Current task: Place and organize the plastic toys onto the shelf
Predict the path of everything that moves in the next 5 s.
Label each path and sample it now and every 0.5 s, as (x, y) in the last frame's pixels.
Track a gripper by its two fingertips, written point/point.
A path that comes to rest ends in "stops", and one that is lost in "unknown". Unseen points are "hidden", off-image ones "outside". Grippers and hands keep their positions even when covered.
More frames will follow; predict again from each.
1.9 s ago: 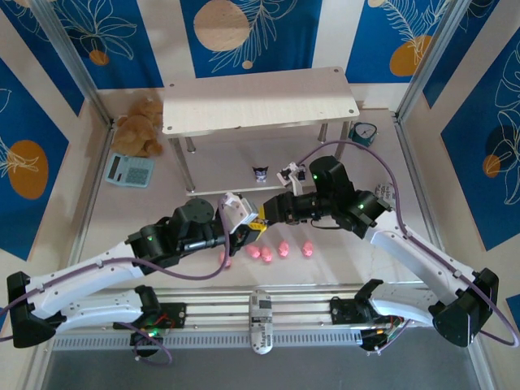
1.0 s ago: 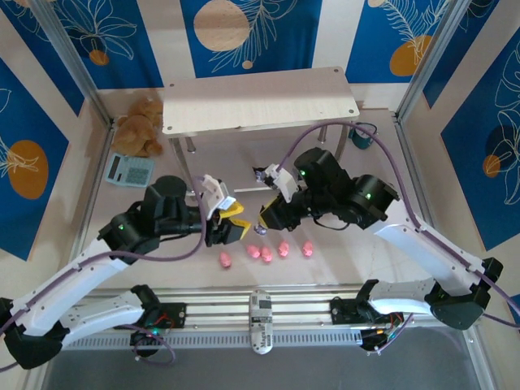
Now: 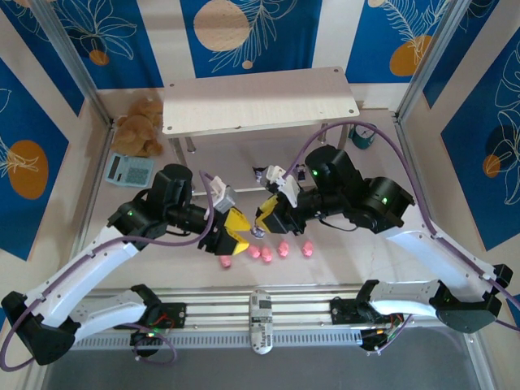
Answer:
black and purple Kuromi figurine: (258, 229) (252, 233) (247, 236) hidden hidden hidden (240, 201) (240, 187) (232, 180) (226, 177) (225, 174)
robot's left gripper: (249, 228)/(248, 244) (250, 221)/(249, 237) (252, 222)/(248, 238) (251, 221)/(249, 235) (250, 224)/(248, 232) (249, 218)/(248, 226) (241, 210)/(245, 217) (239, 185)/(245, 191) (231, 179)/(237, 184) (226, 176)/(232, 181) (224, 172)/(231, 178)
robot's right gripper: (258, 220)/(260, 215) (250, 230)/(251, 224) (244, 225)/(246, 219) (241, 221)/(242, 215) (239, 221)/(240, 216) (239, 216)/(245, 199) (292, 180)/(305, 159) (296, 178)/(312, 163) (302, 188)/(319, 174) (305, 187)/(322, 176) (306, 187)/(322, 177)

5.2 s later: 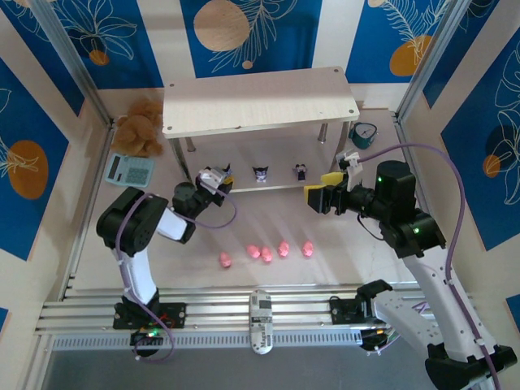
black and purple Kuromi figurine: (225, 172) (225, 169) (224, 169) (235, 167) (241, 167) (242, 167) (243, 167) (244, 166) (237, 168) (237, 177) (242, 183)
robot's left gripper: (224, 171)/(231, 175) (225, 168)/(231, 172) (222, 166)/(232, 173) (218, 166)/(233, 176) (219, 164)/(236, 175) (230, 162)/(246, 175) (232, 156)/(248, 169) (237, 161)/(247, 169) (238, 165)/(242, 169) (231, 174)/(235, 179) (235, 183)/(232, 187)
robot's right gripper: (305, 188)/(322, 178) (306, 188)/(323, 179) (309, 188)/(325, 178) (310, 188)/(327, 179) (310, 188)/(327, 179) (310, 189)/(326, 180) (313, 190)/(329, 181) (314, 190)/(331, 181) (315, 190)/(332, 181) (309, 197)/(320, 189) (290, 230)/(290, 228)

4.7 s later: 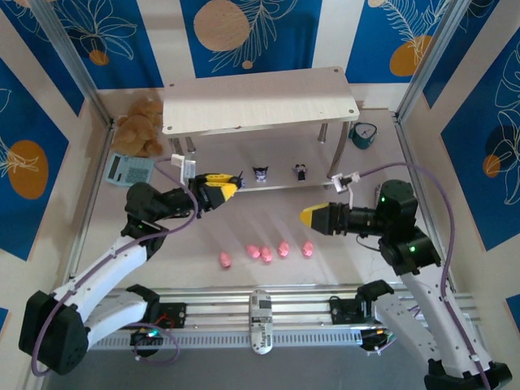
black and purple Kuromi figurine: (238, 182) (245, 184) (256, 190) (265, 193) (268, 193) (267, 193) hidden hidden hidden hidden hidden
robot's left gripper: (234, 181)/(234, 185) (240, 183)/(237, 186) (256, 188)/(251, 189) (266, 191)/(262, 192) (270, 192)/(266, 192) (275, 192)/(263, 192) (263, 154)/(265, 173) (250, 181)/(261, 198) (256, 189)/(266, 204) (205, 184)/(226, 198) (167, 182)/(194, 193)
robot's right gripper: (300, 215)/(304, 211) (290, 240)/(291, 224) (279, 222)/(286, 191) (274, 213)/(282, 179) (264, 203)/(267, 183) (267, 196)/(268, 186) (284, 193)/(287, 184) (280, 210)/(282, 201) (271, 214)/(272, 204) (255, 212)/(256, 203) (235, 198)/(236, 190)

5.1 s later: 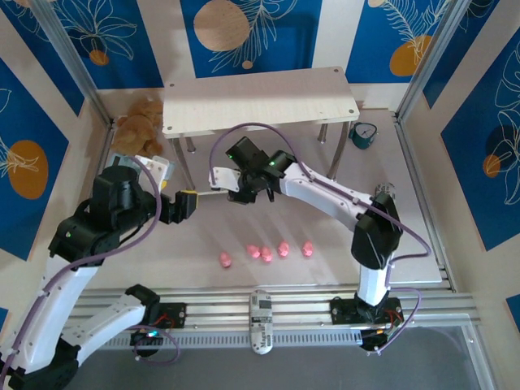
robot's right gripper: (233, 196)/(234, 189) (224, 188)/(224, 181) (220, 182)/(219, 175) (221, 183)/(221, 176) (220, 180)/(220, 174) (219, 179)/(219, 172) (219, 179)/(218, 171) (217, 181)/(217, 168) (217, 181)/(216, 167) (216, 183)/(215, 163) (216, 182)/(215, 161)

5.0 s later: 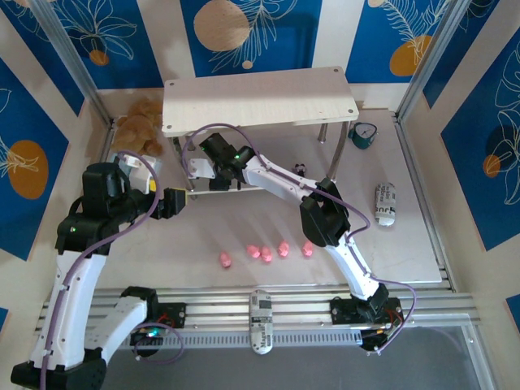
robot's left gripper: (159, 184)/(184, 191) (159, 184)/(184, 191) (160, 185)/(184, 192) (160, 185)/(184, 192) (165, 190)/(186, 196) (191, 228)/(207, 232) (207, 211)/(225, 217) (201, 202)/(222, 209) (198, 199)/(219, 206) (196, 189)/(217, 196) (196, 169)/(217, 176)
robot's right gripper: (216, 182)/(215, 161) (215, 180)/(215, 159) (214, 180)/(214, 158) (214, 179)/(215, 155) (227, 188)/(232, 164) (305, 229)/(321, 220) (309, 250)/(324, 247) (301, 246)/(314, 245) (306, 247)/(310, 247) (301, 195)/(301, 195) (309, 106)/(309, 106)

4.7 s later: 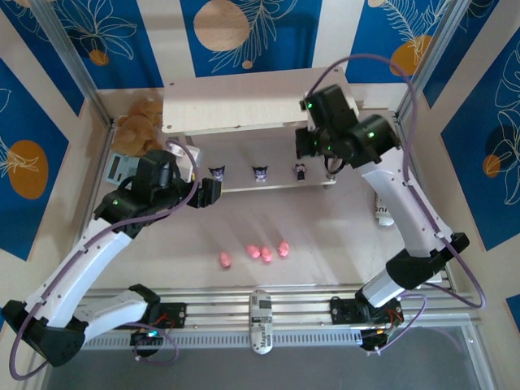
robot's left gripper: (197, 177)/(218, 184) (194, 170)/(216, 177) (193, 170)/(214, 177) (190, 171)/(212, 177) (187, 172)/(209, 178) (184, 172)/(206, 179) (198, 210)/(217, 216) (212, 259)/(230, 263) (220, 259)/(236, 262) (223, 261)/(233, 262) (222, 257)/(225, 258)
robot's right gripper: (305, 141)/(305, 141) (310, 105)/(310, 105) (310, 103)/(313, 101) (302, 99)/(310, 95) (293, 100)/(307, 94) (287, 98)/(310, 89) (292, 153)/(313, 142) (293, 231)/(312, 223) (303, 225)/(322, 219) (308, 224)/(326, 219) (310, 222)/(328, 217)

